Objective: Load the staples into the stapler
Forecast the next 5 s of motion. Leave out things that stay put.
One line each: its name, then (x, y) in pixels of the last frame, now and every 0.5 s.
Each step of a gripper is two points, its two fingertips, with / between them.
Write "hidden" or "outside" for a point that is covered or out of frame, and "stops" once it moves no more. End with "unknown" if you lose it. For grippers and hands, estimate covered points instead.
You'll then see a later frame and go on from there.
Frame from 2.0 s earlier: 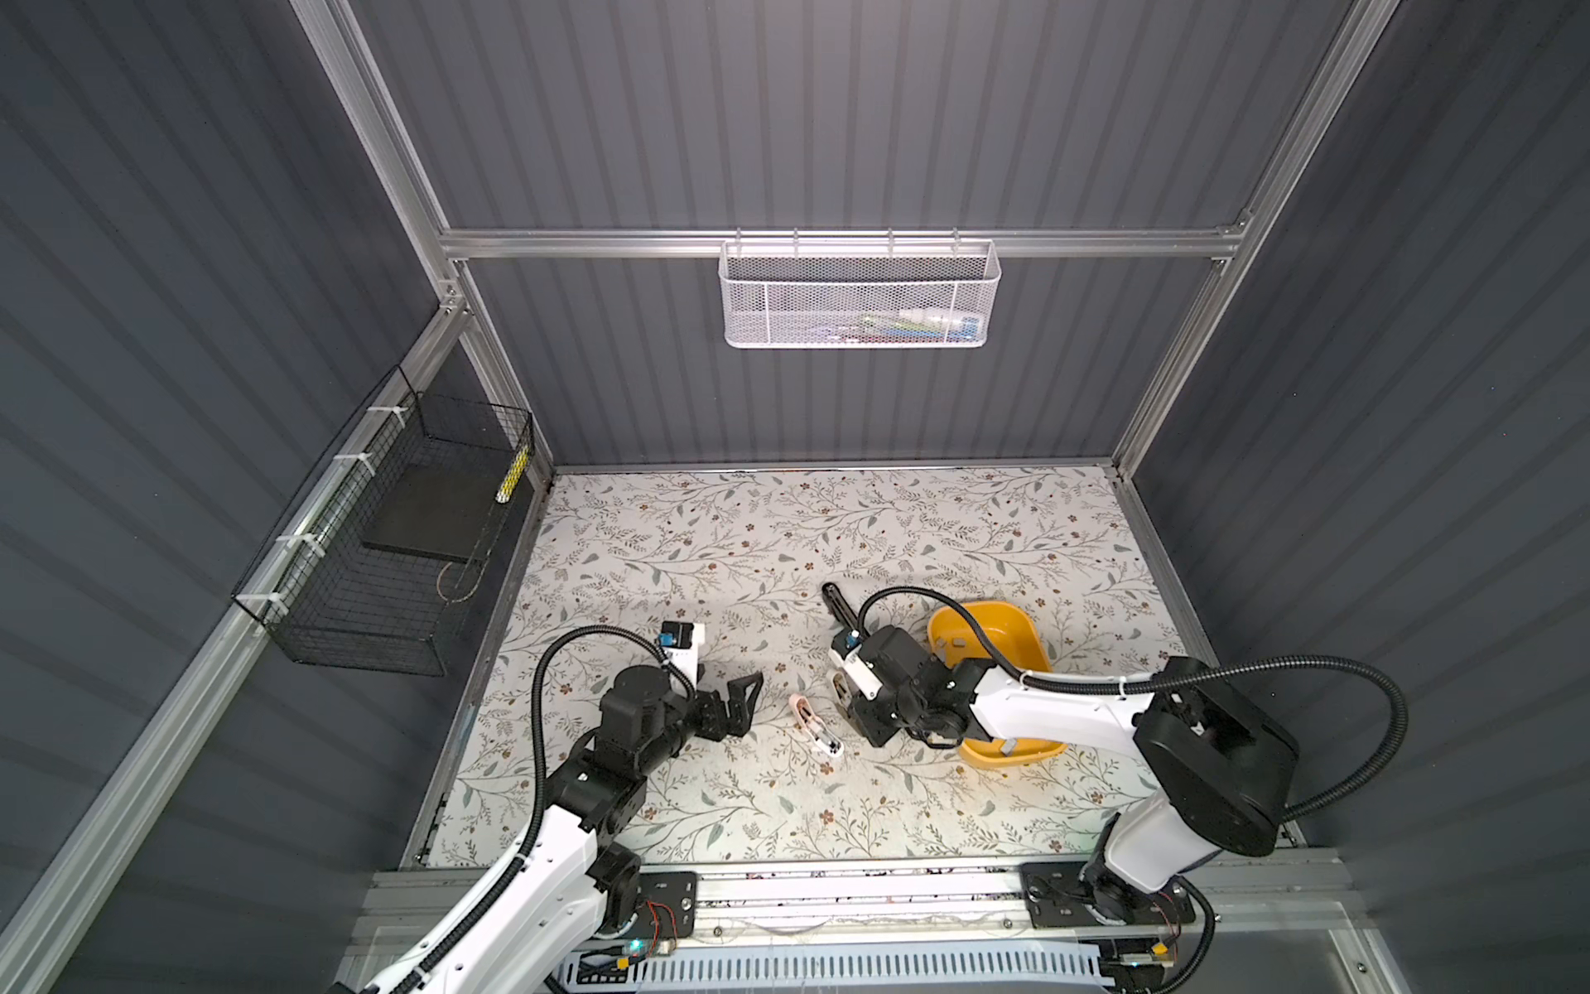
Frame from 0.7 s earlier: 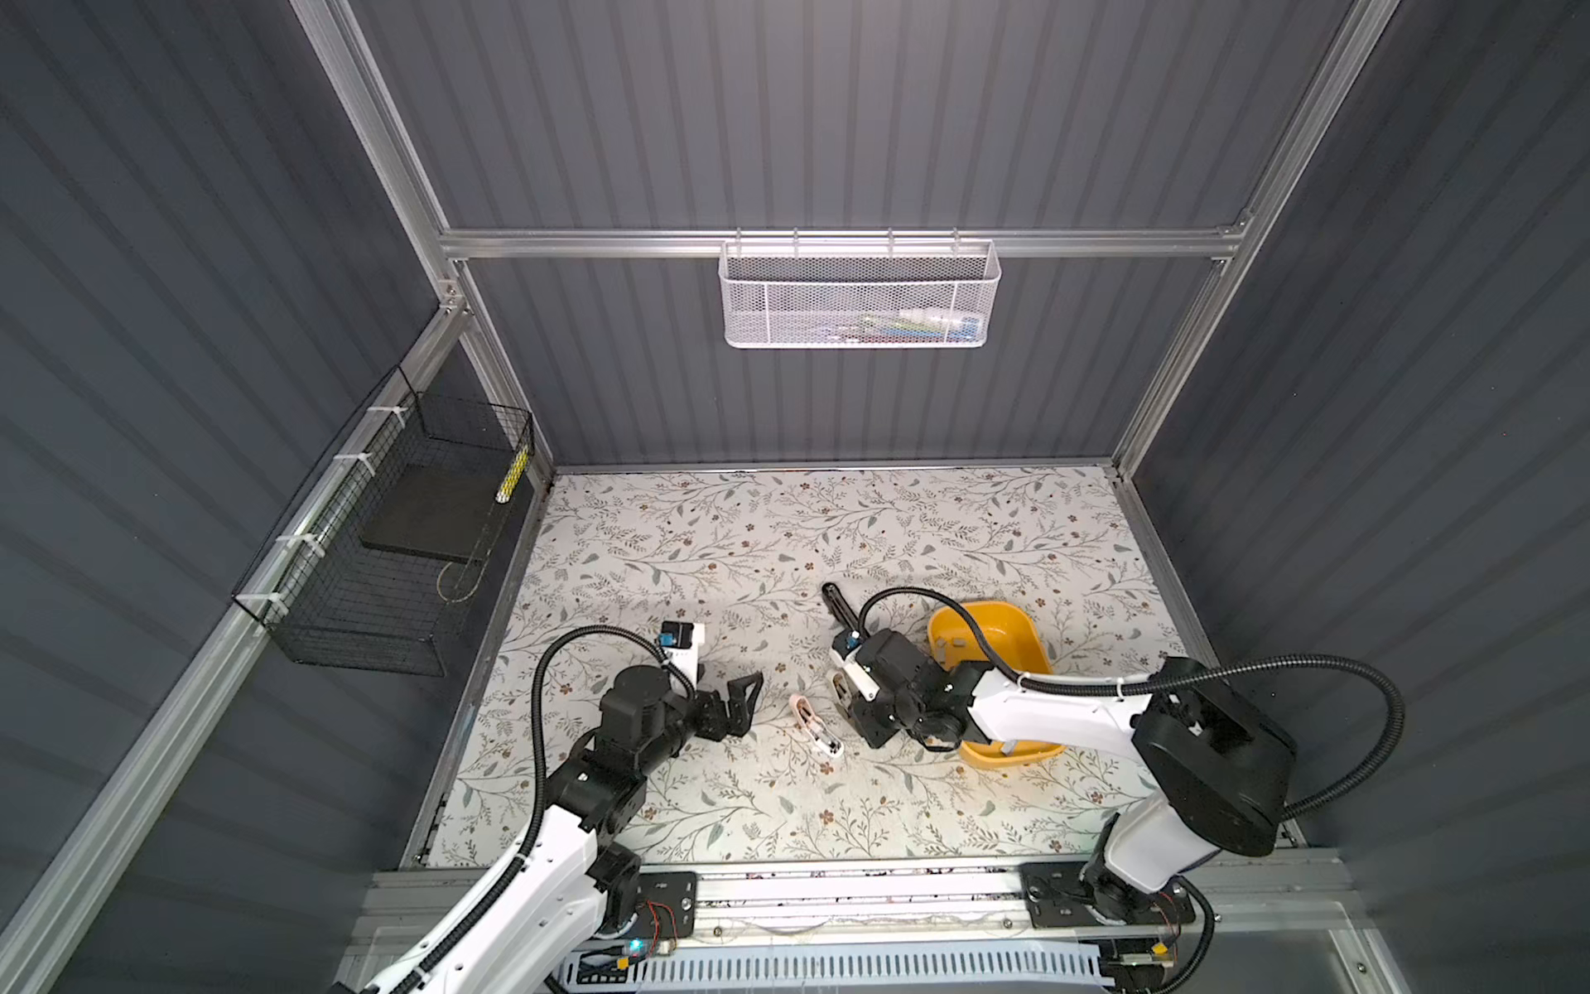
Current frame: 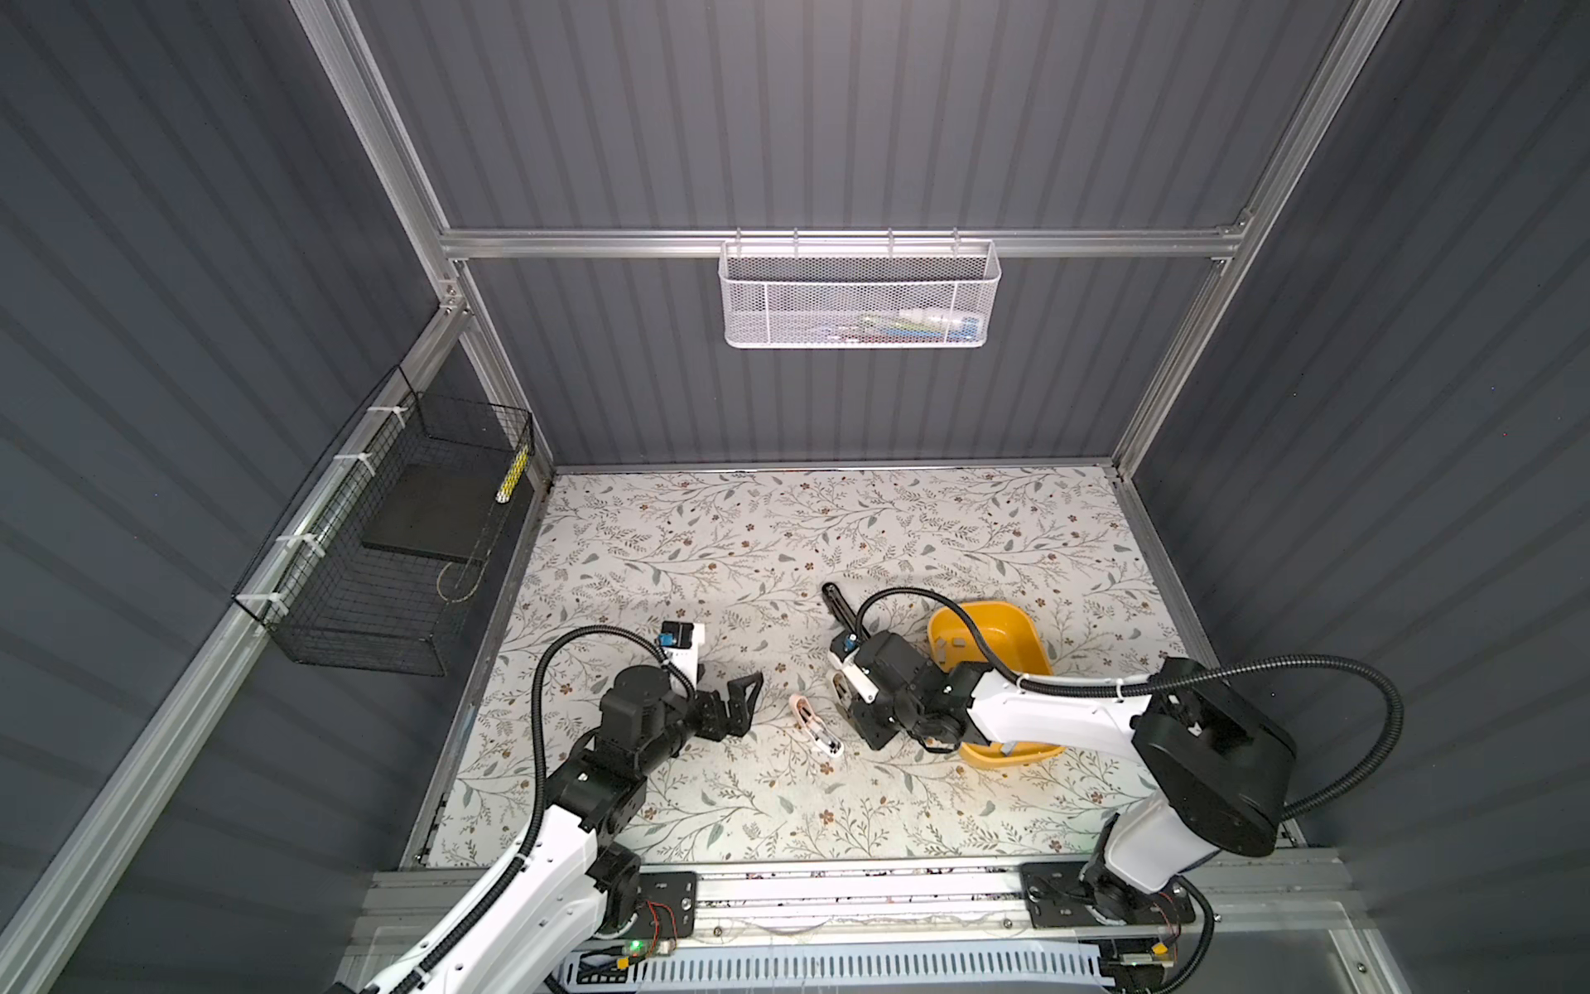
robot's left gripper: (704, 667)/(760, 677) (704, 667)/(760, 677) (704, 667)/(760, 677) (704, 668)/(760, 678) (704, 668)/(760, 678) (704, 667)/(760, 677) (704, 666)/(760, 676) (704, 666)/(759, 676) (697, 670)/(754, 678) (701, 629)/(760, 637) (684, 621)/(747, 637)
robot's right gripper: (853, 712)/(857, 708) (852, 720)/(858, 716) (851, 729)/(863, 720) (854, 732)/(872, 716) (855, 716)/(866, 708) (858, 719)/(863, 715) (866, 702)/(867, 701) (985, 647)/(986, 647) (983, 668)/(988, 669) (976, 651)/(991, 653) (973, 670)/(996, 677)

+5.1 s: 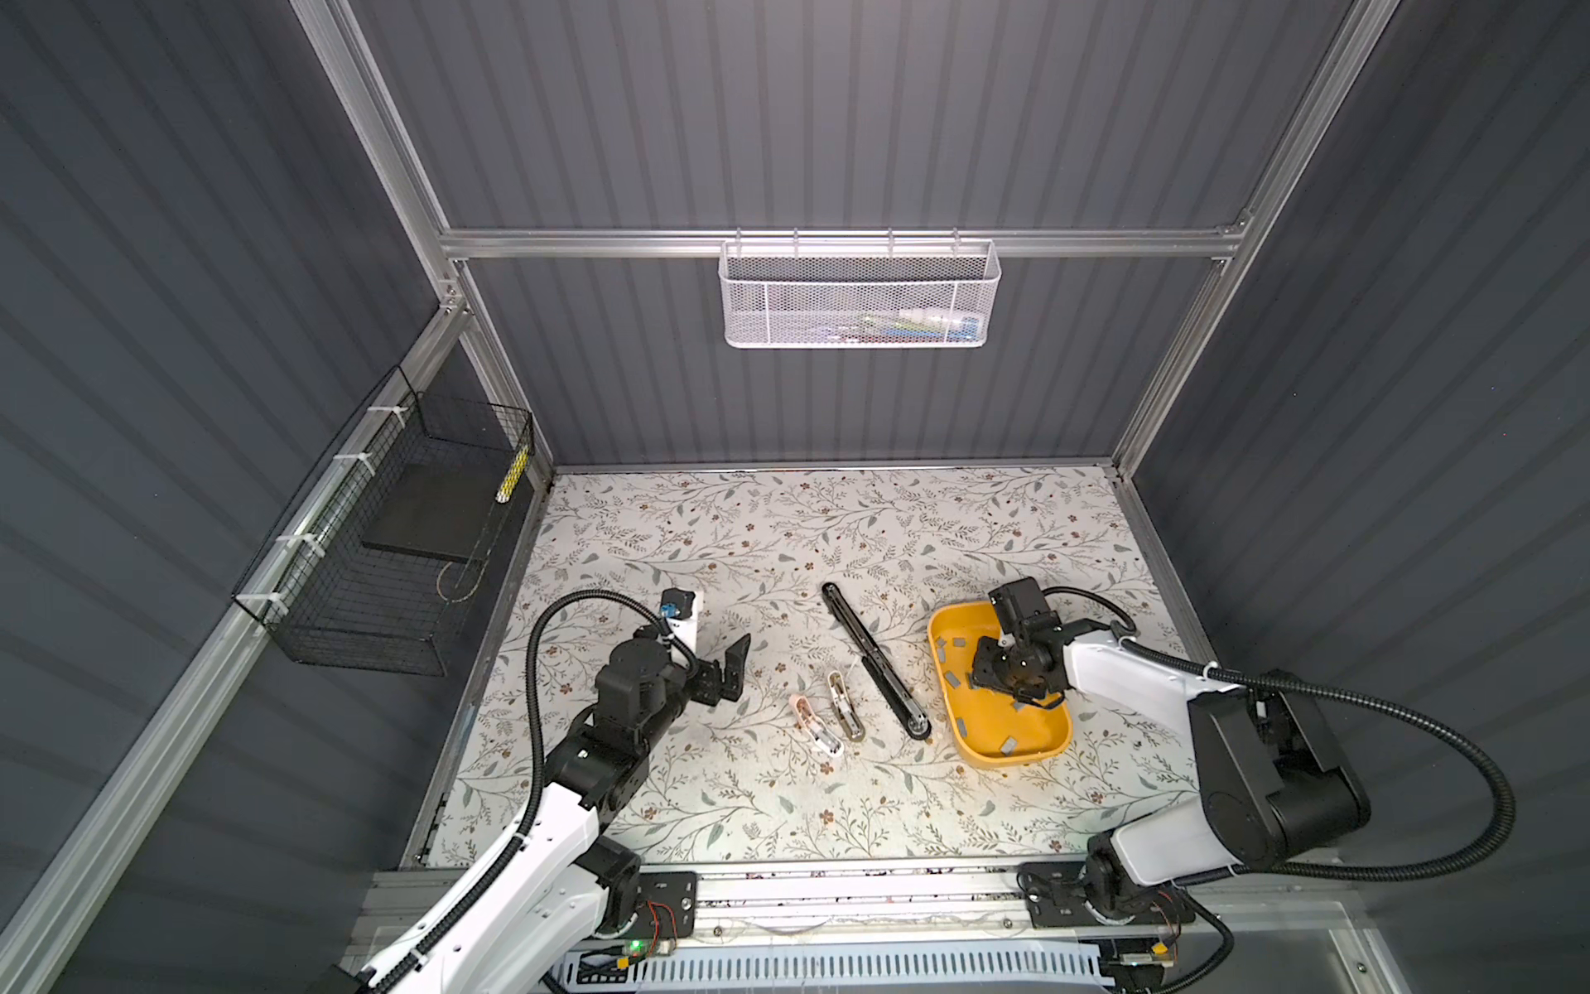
robot's left gripper: (683, 621)/(747, 637) (681, 620)/(745, 637) (679, 619)/(743, 636) (679, 619)/(743, 636) (679, 619)/(743, 636) (679, 622)/(743, 639) (678, 625)/(742, 639) (658, 669)/(722, 665) (674, 689)/(733, 687) stops
robot's right gripper: (975, 673)/(998, 680) (978, 678)/(994, 685) (977, 686)/(990, 691) (980, 691)/(989, 694) (976, 692)/(990, 697) (980, 696)/(987, 699) (985, 681)/(991, 683) (907, 660)/(913, 658) (850, 697)/(856, 694) (848, 708)/(854, 705) (844, 709)/(849, 706)

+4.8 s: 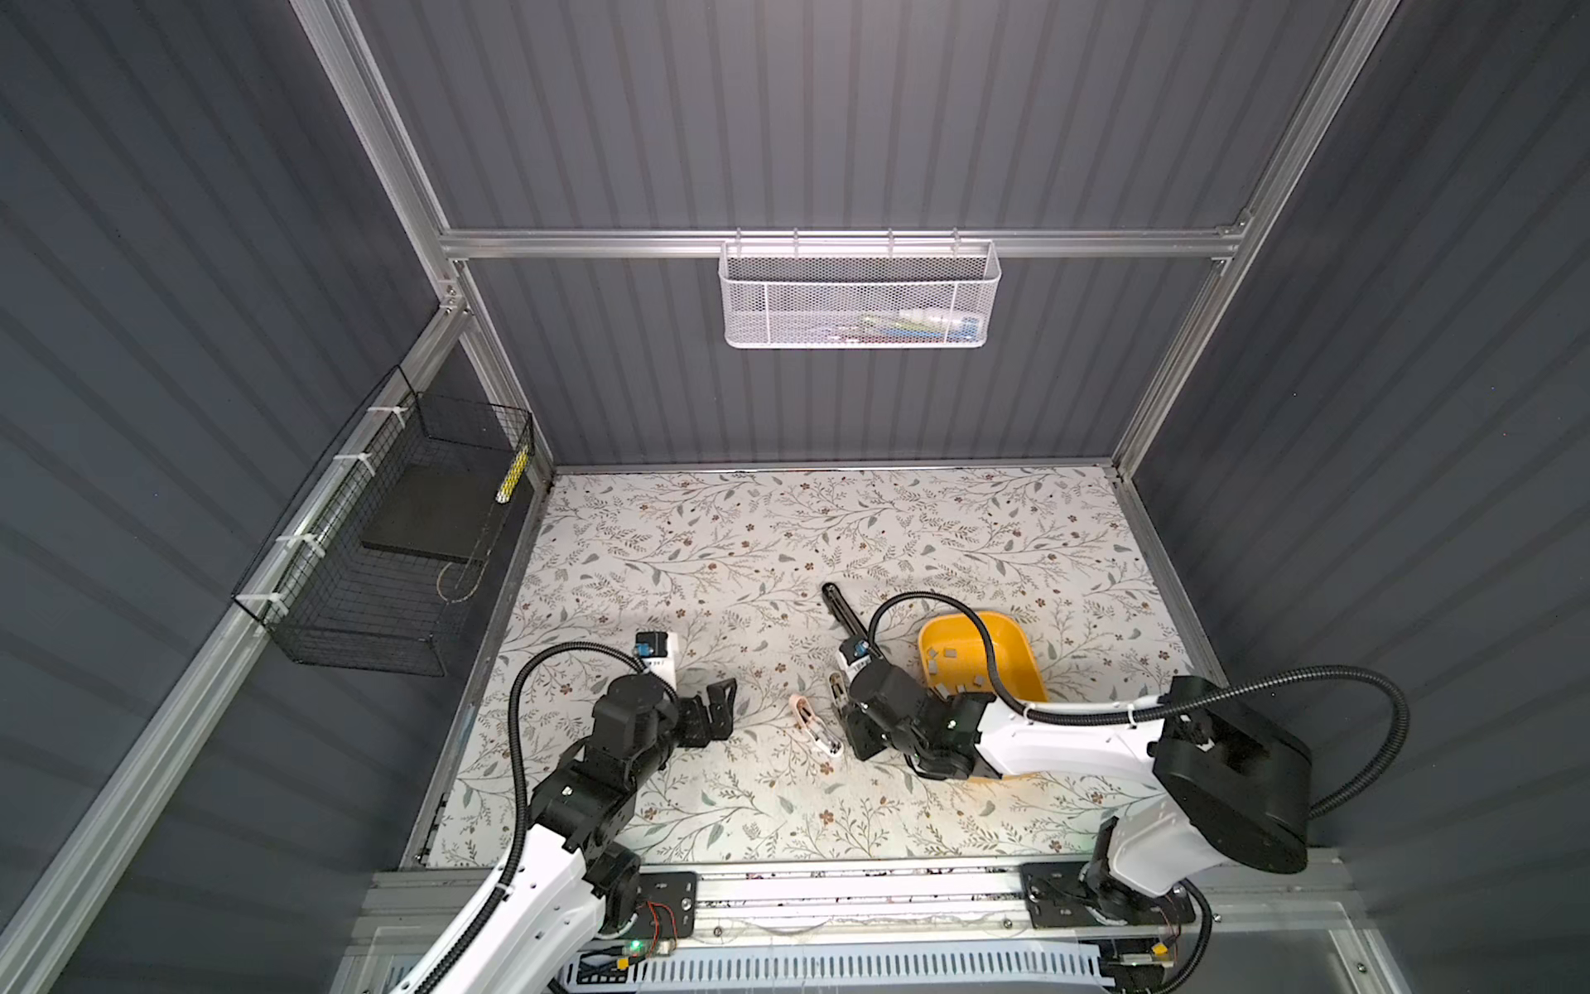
robot's right gripper: (845, 711)/(850, 708) (842, 708)/(847, 705) (840, 707)/(846, 705) (842, 706)/(847, 703) (842, 705)/(847, 702) (842, 707)/(848, 704) (843, 709)/(848, 706) (848, 723)/(853, 720) (851, 729)/(866, 721) (847, 732)/(869, 720) (871, 690)/(891, 683)

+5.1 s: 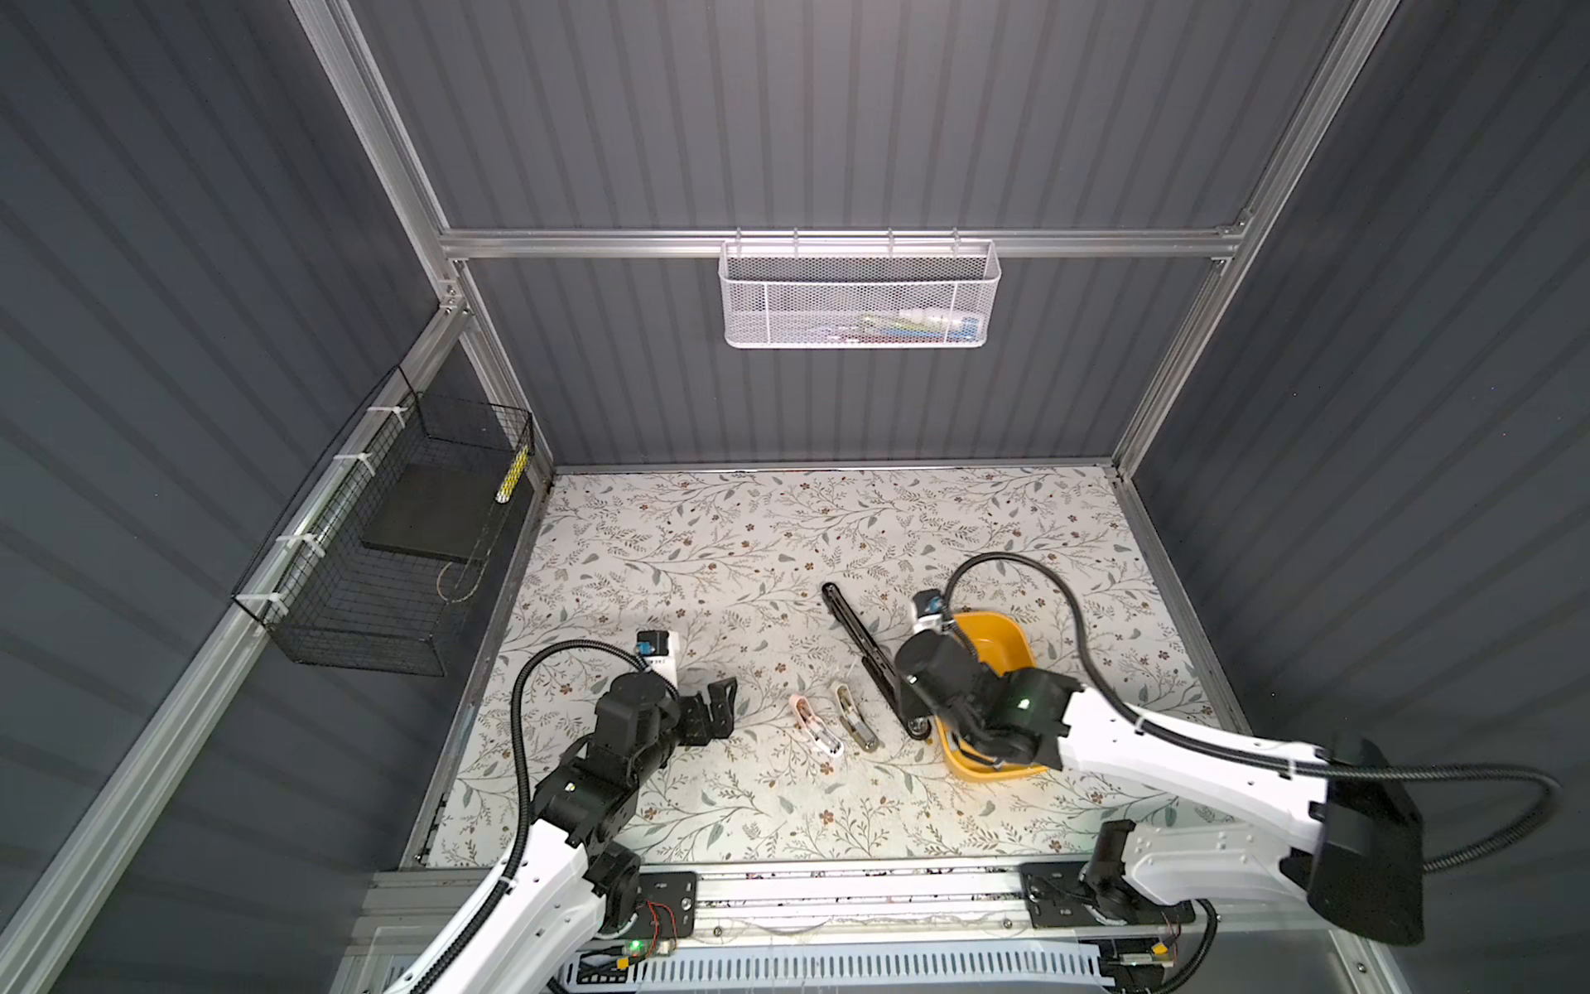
robot's left gripper: (674, 684)/(734, 683) (680, 643)/(743, 646) (678, 637)/(741, 649) (679, 636)/(741, 648) (679, 636)/(741, 648) (679, 636)/(741, 648) (677, 634)/(741, 647) (678, 634)/(741, 646) (681, 635)/(743, 645) (662, 665)/(721, 650) (666, 688)/(724, 686)
robot's right gripper: (899, 664)/(920, 660) (979, 661)/(1001, 667) (949, 667)/(964, 668) (931, 674)/(945, 674) (932, 684)/(946, 685) (944, 685)/(954, 685) (940, 693)/(956, 693) (944, 695)/(951, 695) (946, 655)/(952, 655) (884, 678)/(889, 675) (828, 731)/(833, 727)

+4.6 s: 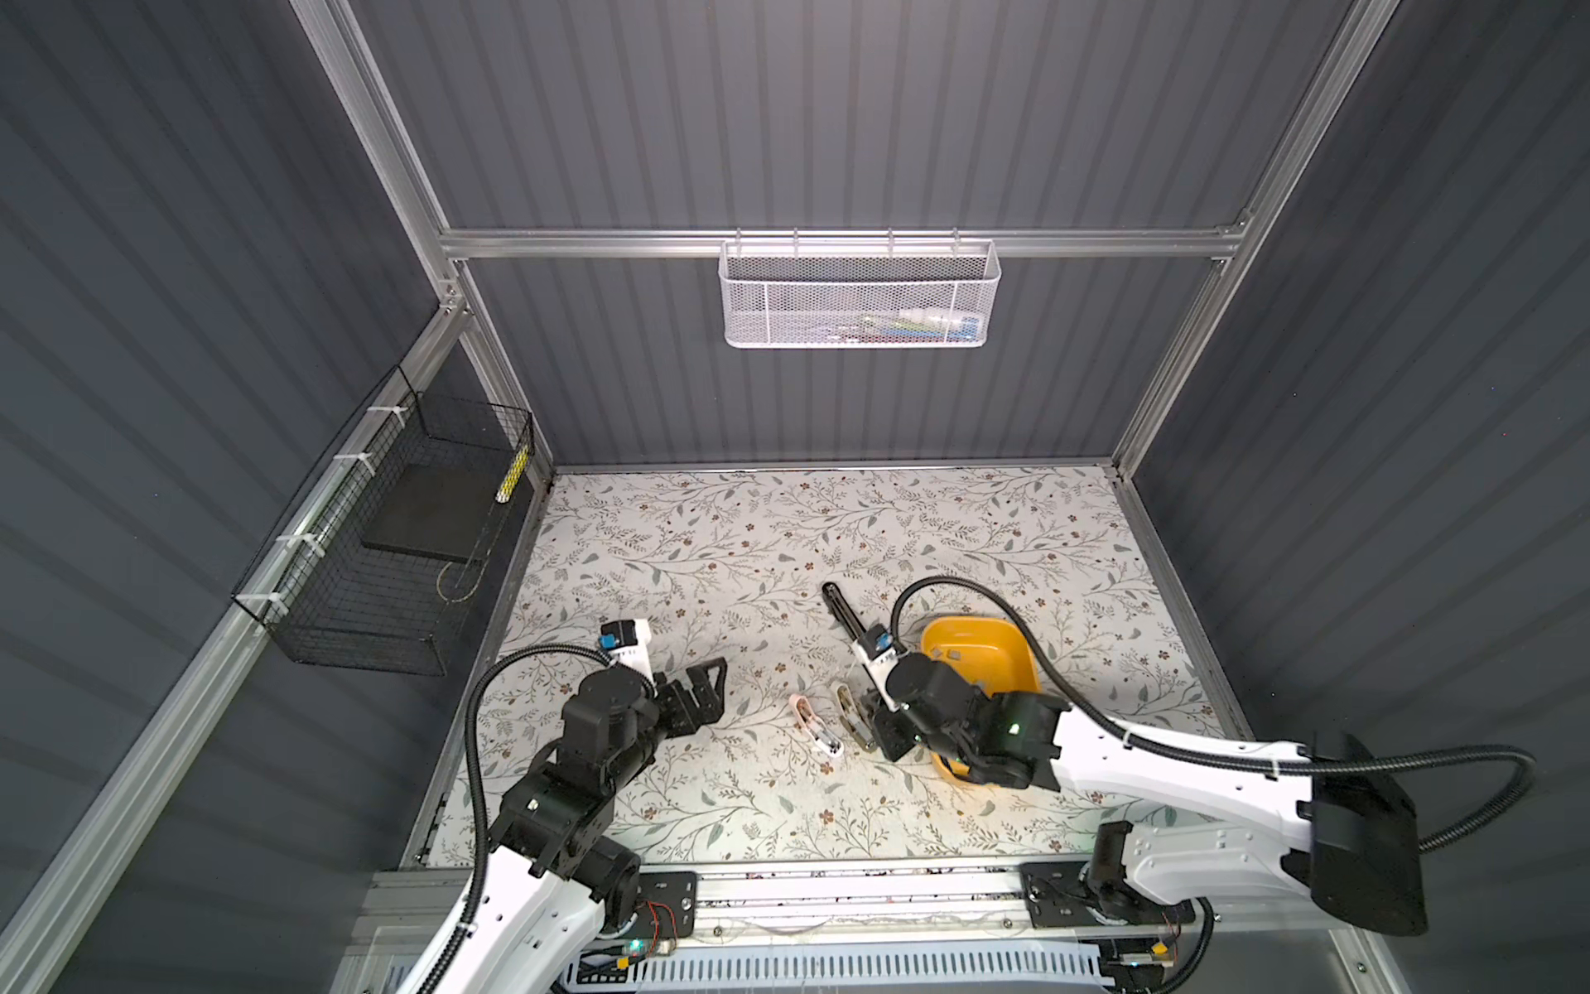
robot's right gripper: (864, 699)/(870, 695) (824, 732)/(829, 728) stops

